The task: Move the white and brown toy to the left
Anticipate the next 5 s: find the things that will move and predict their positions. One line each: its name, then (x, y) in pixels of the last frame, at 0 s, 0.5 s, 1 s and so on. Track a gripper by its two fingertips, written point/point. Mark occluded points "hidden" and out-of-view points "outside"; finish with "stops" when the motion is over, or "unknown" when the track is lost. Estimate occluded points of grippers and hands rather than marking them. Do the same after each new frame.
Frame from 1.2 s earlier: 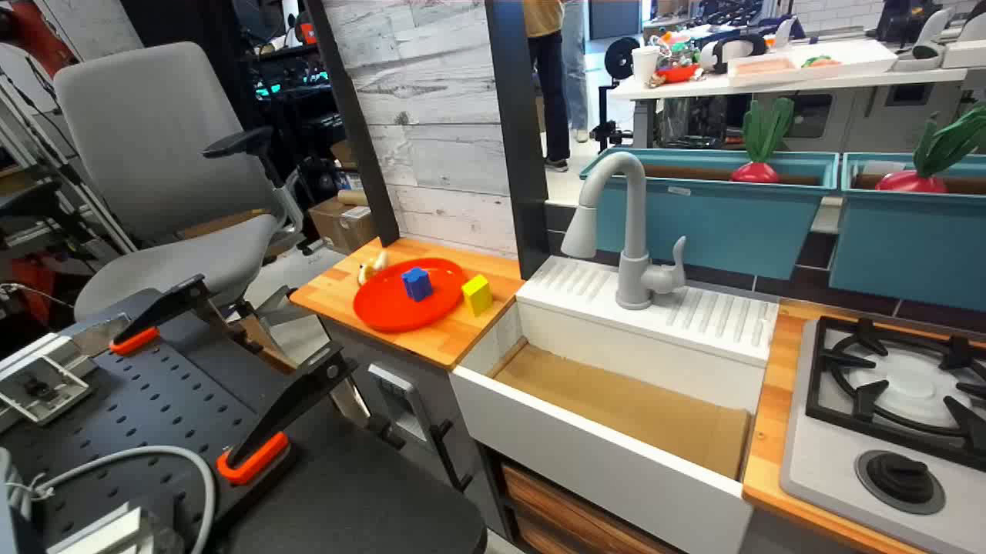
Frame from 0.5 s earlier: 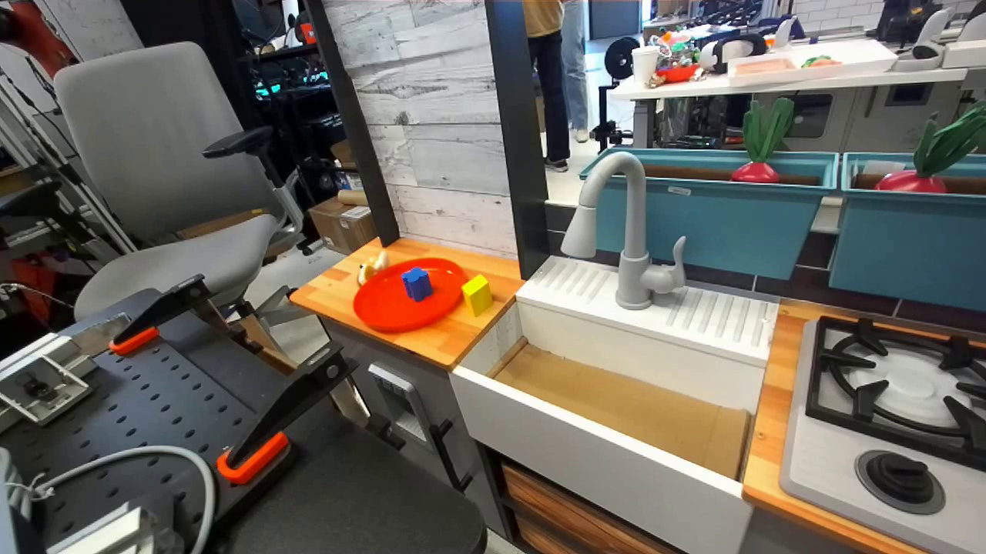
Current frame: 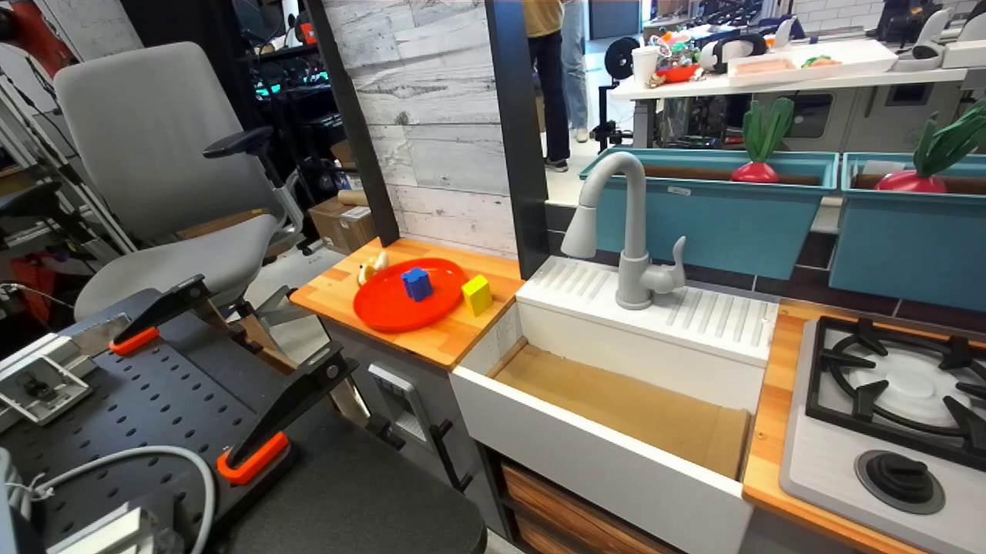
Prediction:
red plate: (410, 294) (410, 294) (410, 294) (410, 294) (410, 294) (410, 294) (410, 294) (410, 294) (390, 297) (370, 301) (373, 306)
blue block: (417, 283) (417, 283) (417, 283) (417, 283) (417, 283) (417, 283) (417, 283) (417, 283) (394, 279) (373, 277) (377, 285)
gripper: outside outside (232, 116)/(226, 111) (313, 200)/(301, 183) (342, 229)/(329, 211) (344, 229)/(332, 210) (347, 239)/(334, 222) (367, 253)/(352, 236) (377, 273)/(366, 261) (377, 269)/(374, 266) (377, 264)/(374, 262)

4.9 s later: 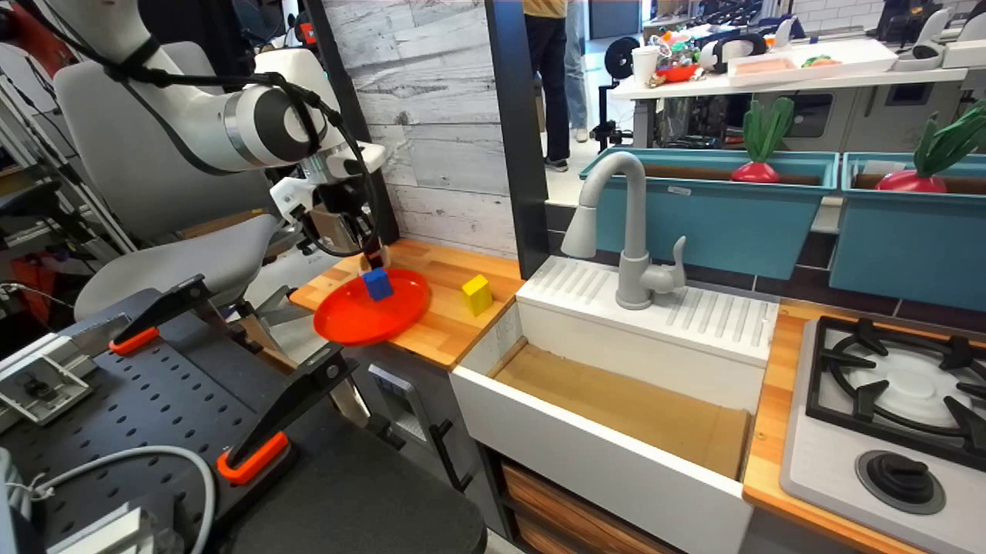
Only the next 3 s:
white and brown toy: (371, 265) (348, 247) (335, 258) (322, 271) (310, 283) (317, 283) (324, 283)
gripper: (378, 266)/(375, 264) (356, 250)/(354, 247) (307, 262)/(304, 260) (307, 274)/(303, 272) (314, 286)/(312, 284) (327, 283)/(322, 280) (331, 282)/(316, 273)

